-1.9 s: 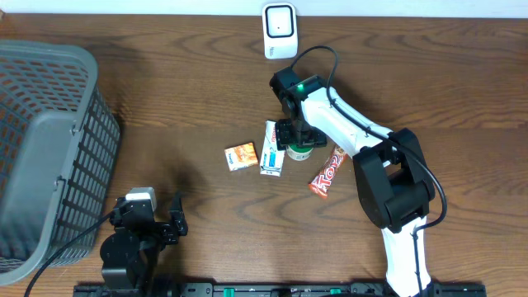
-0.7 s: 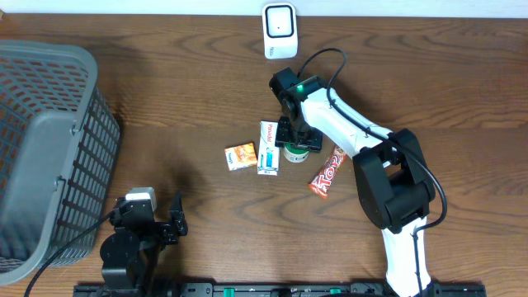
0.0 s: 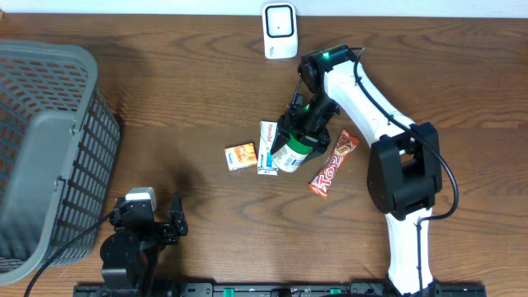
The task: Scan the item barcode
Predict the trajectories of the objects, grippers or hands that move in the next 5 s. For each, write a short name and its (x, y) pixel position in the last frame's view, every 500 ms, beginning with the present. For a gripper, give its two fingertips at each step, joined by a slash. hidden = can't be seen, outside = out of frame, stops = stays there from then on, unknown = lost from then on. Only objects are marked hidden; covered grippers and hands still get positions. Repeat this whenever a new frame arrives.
white jar with green lid: (293, 153) (288, 129) (291, 59) hidden hidden hidden hidden (511, 150) (520, 177) stops
robot's right gripper: (274, 153)/(296, 162) (263, 134)/(283, 141) (270, 38)/(294, 40) outside (268, 17)/(291, 13) (279, 44)/(301, 34) (417, 82)/(444, 78) (524, 146)/outside (507, 162)/outside outside (404, 99)/(433, 117)

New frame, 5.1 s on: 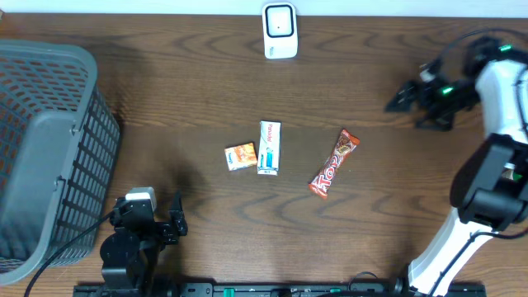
red candy bar: (334, 163) (333, 163) (350, 135) (362, 116) (351, 136) (351, 136) (351, 136) (348, 140) (346, 145) stops
robot's left gripper: (139, 194)/(178, 193) (139, 194)/(178, 193) (139, 194)/(178, 193) (140, 194)/(178, 193) (140, 194)/(178, 193) (140, 194)/(178, 193) (140, 194)/(178, 193) (140, 194)/(178, 193) (145, 212)/(181, 210) stops
robot's right gripper: (391, 105)/(419, 120) (335, 138)/(358, 148) (340, 147)/(340, 147) (365, 107)/(365, 107) (311, 161)/(329, 161) (340, 150)/(341, 150) (372, 144)/(372, 144) (350, 160)/(350, 160) (335, 136)/(335, 136) (338, 134)/(338, 134) (337, 140)/(337, 140)

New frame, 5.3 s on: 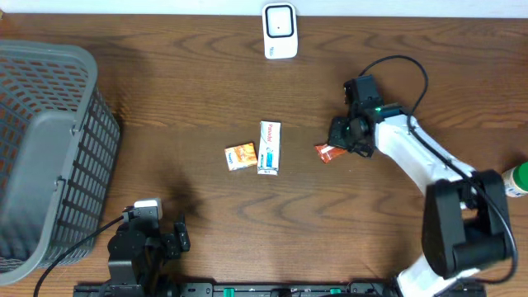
red candy bar: (345, 145) (340, 144) (318, 153) (318, 152) (321, 151) (329, 151) (332, 150) (332, 151) (333, 154) (334, 158) (333, 166)
robot's right gripper: (338, 139)/(338, 139) (325, 148)/(325, 148) (301, 156)/(301, 156) (306, 141)/(306, 141) (299, 153)/(299, 153) (308, 149)/(308, 149) (325, 139)/(332, 141) (335, 138)/(365, 152) (324, 128)/(344, 141) (339, 148)/(339, 148) (341, 153)/(341, 153)

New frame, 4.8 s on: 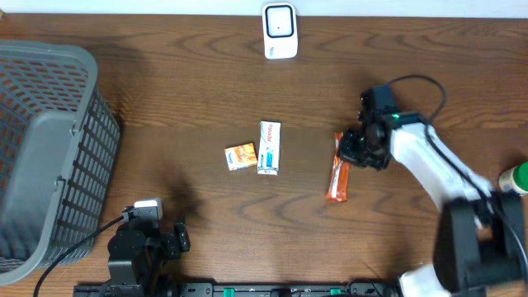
red candy bar: (340, 167) (323, 165) (312, 155) (314, 126) (314, 87) (303, 20) (280, 13) (272, 26) (290, 23) (417, 54) (469, 123)
robot's right gripper: (343, 155)/(343, 155) (326, 157)/(326, 157) (309, 153)/(309, 153) (330, 133)/(330, 133) (313, 77)/(313, 77) outside (274, 9)/(274, 9) (254, 20)/(254, 20) (268, 20)/(268, 20) (424, 48)/(424, 48) (508, 141)/(508, 141)

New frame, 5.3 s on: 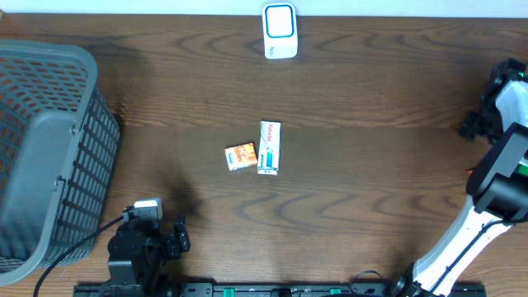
white and blue Panadol box: (269, 148) (269, 148) (269, 148) (277, 150) (286, 152) (295, 153) (297, 151) (297, 151) (298, 171) (263, 160) (270, 148)
robot's right gripper: (476, 134)/(516, 148) (336, 74)/(374, 80) (249, 132)/(249, 132) (249, 139)/(249, 139) (287, 162)/(287, 162) (275, 150)/(298, 146) (272, 134)/(308, 122) (276, 148)/(301, 134) (283, 164)/(292, 159) (246, 149)/(254, 146) (247, 141)/(255, 138)

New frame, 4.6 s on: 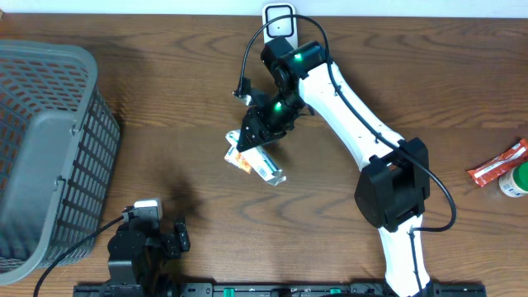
white and blue Panadol box: (256, 158) (273, 146) (297, 93) (311, 30) (301, 7) (274, 8) (282, 25) (350, 50) (431, 118) (464, 146) (464, 146)
robot's right gripper: (239, 148)/(247, 146) (258, 137)/(267, 132) (290, 76)/(300, 70) (298, 6)/outside (286, 1)/outside (260, 2)/outside (251, 29)/(254, 19) (336, 47)/(342, 39) (449, 124)/(483, 125) (432, 85)/(472, 99) (252, 111)/(289, 128)

